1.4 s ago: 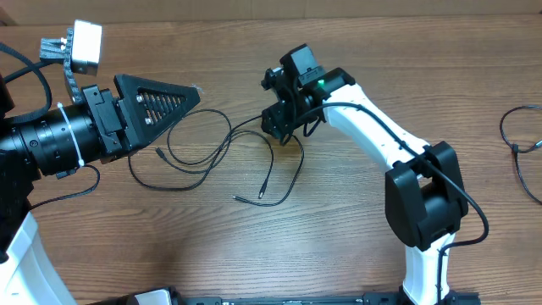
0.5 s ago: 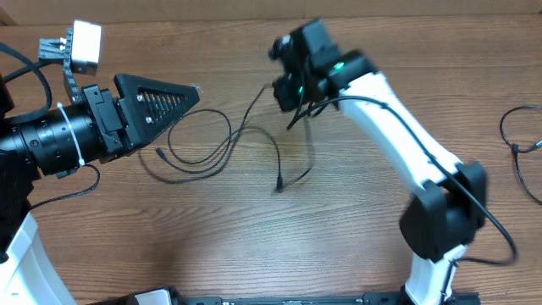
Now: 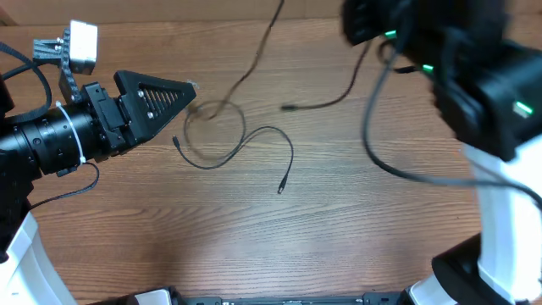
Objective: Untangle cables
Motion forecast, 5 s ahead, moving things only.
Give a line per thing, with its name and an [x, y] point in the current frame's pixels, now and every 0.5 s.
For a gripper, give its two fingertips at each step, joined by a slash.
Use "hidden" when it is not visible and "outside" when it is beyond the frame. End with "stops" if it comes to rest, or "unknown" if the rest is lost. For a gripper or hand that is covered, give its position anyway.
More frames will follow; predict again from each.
long black cable: [268, 75] [356, 89] [444, 104] [533, 119] hidden [529, 141] stops
robot's left gripper: [172, 106]/[193, 90] [172, 106]/[194, 91] [172, 106]/[194, 90] [171, 108]/[193, 88] [168, 105]/[193, 90] [163, 102]/[192, 93] stops
robot's right gripper: outside outside outside outside outside [291, 64]/[335, 57] [262, 138]/[292, 115] [245, 127]/[255, 89] [249, 133]/[249, 132] [244, 150]/[252, 116] [243, 141]/[247, 122]

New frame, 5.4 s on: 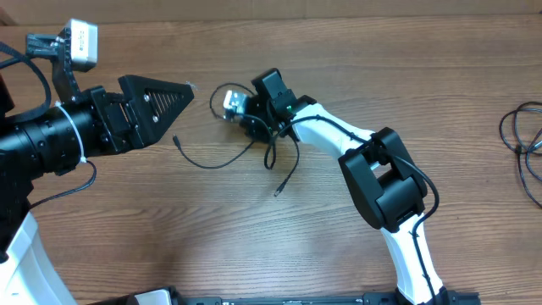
thin black USB cable: [243, 136] [359, 87] [474, 37] [504, 81] [525, 125] stops
robot's left gripper: [159, 102]/[192, 92] [158, 102]/[191, 91] [158, 102]/[191, 90] [165, 104]/[198, 91] [170, 105]/[204, 93] [167, 92]/[204, 84] [94, 94]/[142, 77] [69, 154]/[128, 144] [112, 171]/[157, 161] [118, 157]/[162, 143] [157, 147]/[185, 130]
robot's right gripper: [243, 117]/[243, 117] outside outside outside outside outside [350, 11]/[410, 7] [363, 100]/[425, 98] [467, 162]/[529, 180] [465, 144]/[524, 170] [446, 145]/[504, 167]

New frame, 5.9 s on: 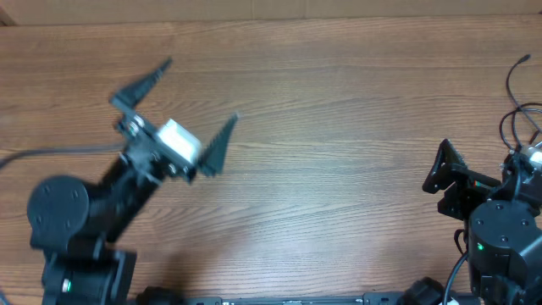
robot's left gripper: [174, 63]/[232, 112] [135, 132]/[195, 162] [137, 168]/[192, 177] [141, 175]/[187, 174] [142, 178]/[189, 180] stops
robot's right gripper: [444, 146]/[502, 167] [444, 146]/[502, 167] [444, 146]/[502, 167] [444, 146]/[502, 167] [444, 146]/[502, 167] [444, 146]/[502, 167] [442, 147]/[500, 168] [446, 132]/[475, 151] [430, 154]/[476, 164] [396, 168]/[444, 164] [394, 170]/[439, 169]

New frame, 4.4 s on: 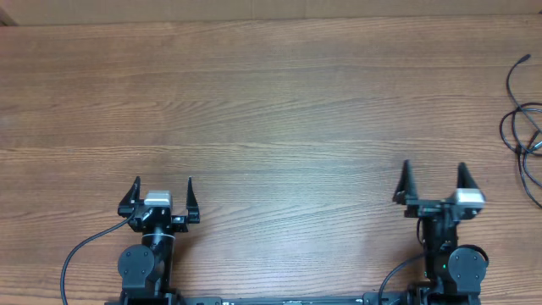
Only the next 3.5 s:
robot's right gripper: [406, 163]/[455, 163] [394, 170]/[439, 168] [396, 169]/[439, 170] [397, 169]/[439, 170] [401, 167]/[445, 170] [408, 166]/[453, 171] stops

